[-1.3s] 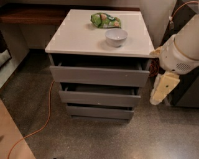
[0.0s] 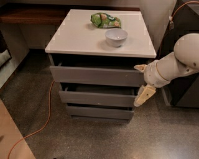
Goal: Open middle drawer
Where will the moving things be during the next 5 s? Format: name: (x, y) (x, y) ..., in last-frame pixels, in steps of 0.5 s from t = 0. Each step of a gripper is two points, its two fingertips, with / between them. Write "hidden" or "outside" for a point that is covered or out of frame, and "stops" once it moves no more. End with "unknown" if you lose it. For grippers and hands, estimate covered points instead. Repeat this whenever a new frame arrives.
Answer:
robot gripper: (134, 67)/(136, 105) (130, 70)/(134, 104) (126, 75)/(131, 107) (121, 80)/(128, 110) (118, 83)/(123, 113) (114, 87)/(118, 115) (110, 89)/(114, 116) (108, 90)/(111, 117) (106, 89)/(109, 114) (105, 88)/(107, 112) (104, 90)/(105, 110)

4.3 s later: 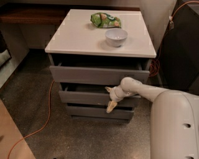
gray drawer: (100, 94) (100, 94) (100, 94) (100, 96) (99, 97) (99, 99) (99, 100) (99, 100) (99, 100) (99, 101) (99, 102)
robot gripper: (105, 88)/(108, 112) (104, 89)/(106, 111) (103, 91)/(104, 110) (103, 94)/(103, 108) (103, 97)/(103, 107) (103, 99)/(103, 107) (102, 102)/(103, 109) (102, 101)/(103, 109) (102, 101)/(103, 109) (102, 103)/(103, 112) (102, 106)/(102, 114)

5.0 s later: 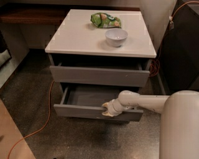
gray drawer: (99, 102) (98, 105) (98, 105) (98, 105) (98, 105) (98, 105) (98, 105) (98, 105) (98, 105) (98, 105) (98, 107)
robot gripper: (102, 106)/(102, 114) (103, 107)/(104, 123) (105, 98)/(107, 126) (105, 94)/(107, 120) (104, 96)/(105, 113) (102, 100)/(103, 106) (101, 103)/(102, 105) (100, 105)/(101, 107) (99, 108)/(100, 110) (98, 110)/(99, 112) (97, 113)/(98, 115)

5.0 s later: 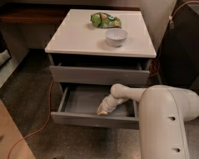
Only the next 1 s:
gray drawer: (98, 107) (98, 109) (97, 113)
robot gripper: (97, 113)/(98, 115) (97, 117)/(98, 119) (98, 123)/(99, 125)

